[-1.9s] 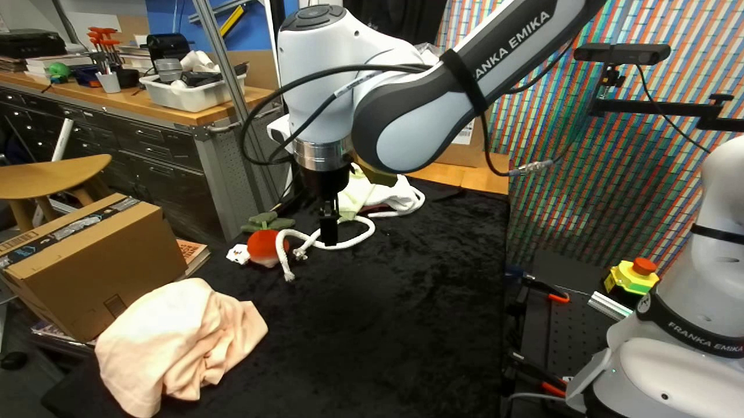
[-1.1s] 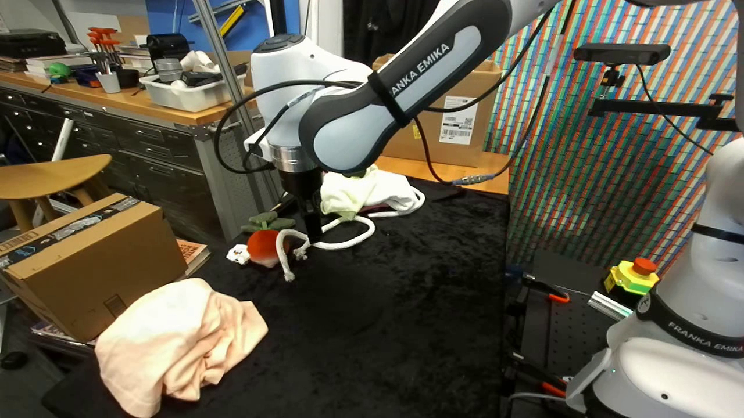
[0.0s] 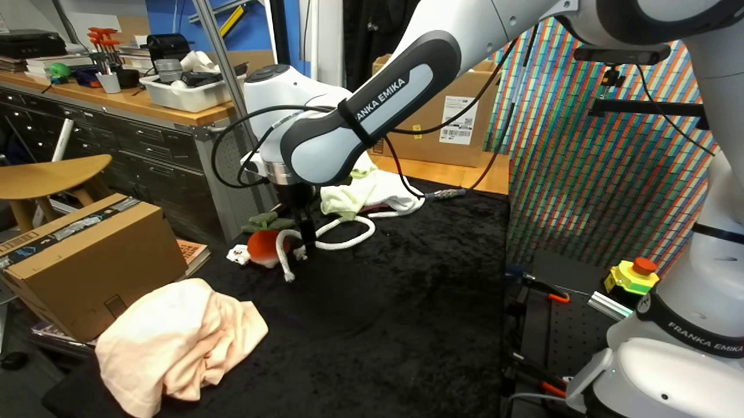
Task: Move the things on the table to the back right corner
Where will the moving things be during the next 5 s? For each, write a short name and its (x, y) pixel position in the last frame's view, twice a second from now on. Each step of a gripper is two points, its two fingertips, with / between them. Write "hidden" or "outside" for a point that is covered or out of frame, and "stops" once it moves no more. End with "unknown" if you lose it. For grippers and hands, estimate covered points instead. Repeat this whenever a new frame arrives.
white rope: (339, 235) (339, 235) (339, 235) (339, 233) (338, 232) (337, 230) (344, 220) (357, 199) (370, 182) (377, 179) (376, 184)
gripper: (302, 221)/(311, 246) (301, 223)/(310, 248) (300, 223)/(308, 248) (303, 228)/(308, 244) (304, 232)/(307, 241) (306, 233)/(307, 236) (319, 219)/(319, 222) (339, 189)/(339, 192) (367, 159)/(366, 162) (382, 154)/(379, 155) (384, 167)/(377, 170)

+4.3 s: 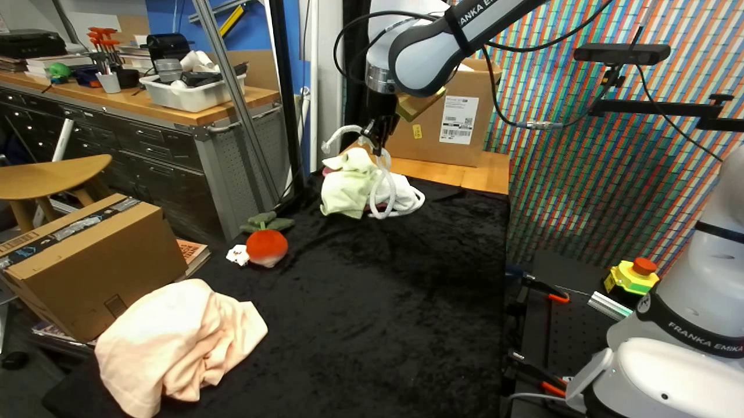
white rope: (378, 178) (377, 182) (375, 187) (374, 192) stops
gripper: (380, 152)/(377, 154) (383, 163)/(380, 164) (389, 169)/(370, 177) (391, 164)/(363, 179) (373, 158)/(343, 177) (344, 179)/(318, 207) (314, 203)/(292, 234) (294, 218)/(273, 250) (280, 221)/(260, 253) (274, 222)/(255, 253) (277, 229)/(258, 259)

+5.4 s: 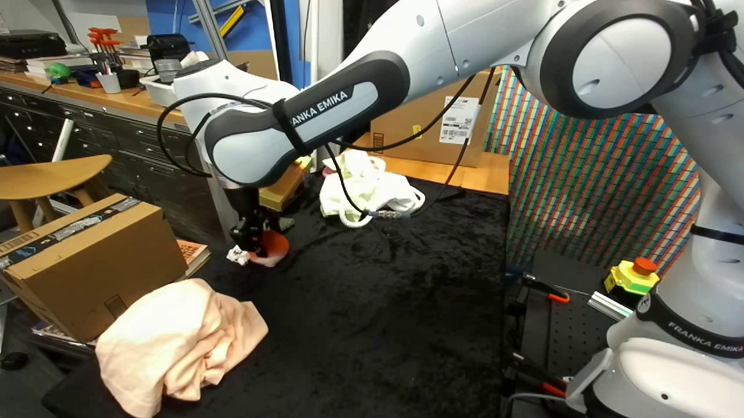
red plush radish with green leaves: (269, 243) (281, 222) (293, 201) (312, 178) (351, 156) (375, 164) (377, 179) (379, 179) stops
gripper: (277, 234)/(264, 255) (274, 239)/(270, 244) (282, 219)/(280, 223) (315, 175)/(312, 178) (361, 150)/(357, 152) (382, 166)/(378, 168) (380, 184)/(377, 187) (385, 181)/(372, 189) (388, 163)/(362, 179) (384, 149)/(356, 167) (365, 154)/(337, 176)

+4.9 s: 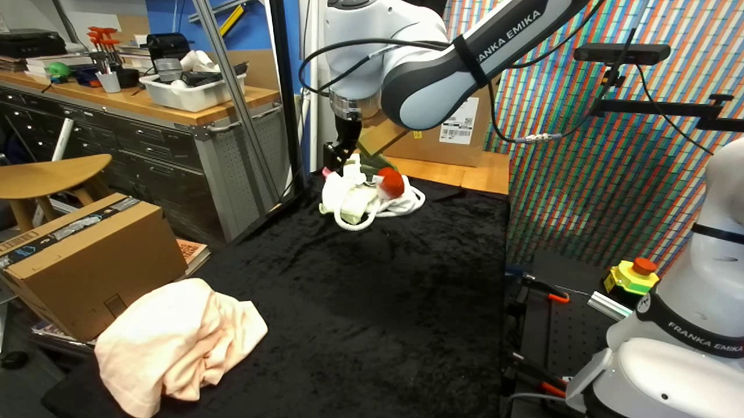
peach cloth: (178, 343) (178, 343) (178, 343) (178, 343) (178, 343) (177, 343) (176, 344) (179, 345) (185, 342) (196, 338) (213, 277)
gripper: (369, 152)/(341, 173) (331, 176)/(308, 209) (275, 213)/(255, 258) (235, 260)/(218, 308) (211, 289)/(199, 333) (193, 289)/(175, 332) (184, 295)/(165, 341) (189, 303)/(173, 347) (191, 318)/(186, 334) (207, 312)/(206, 320) (233, 216)/(231, 222)

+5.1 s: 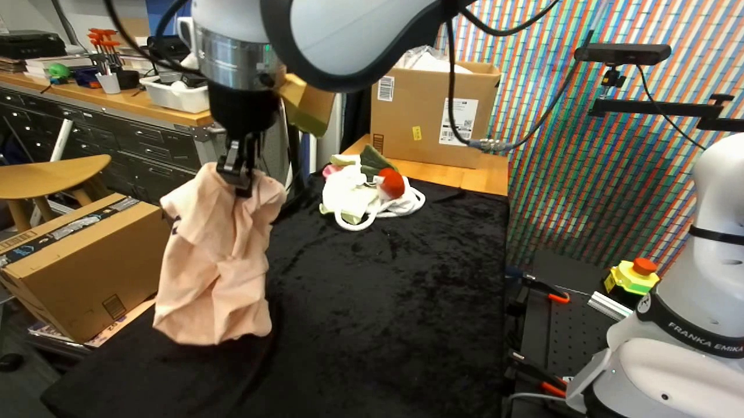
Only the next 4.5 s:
peach cloth: (219, 258) (279, 202) (339, 146) (356, 148) (363, 169) stops
gripper: (248, 189)/(245, 195) (313, 123)/(309, 126) (360, 101)/(356, 102) (382, 104)/(377, 104) (394, 104)/(369, 106) (400, 109)/(367, 114) (436, 128)/(407, 142) (512, 124)/(493, 149) (547, 123)/(539, 152) (550, 120)/(544, 149)

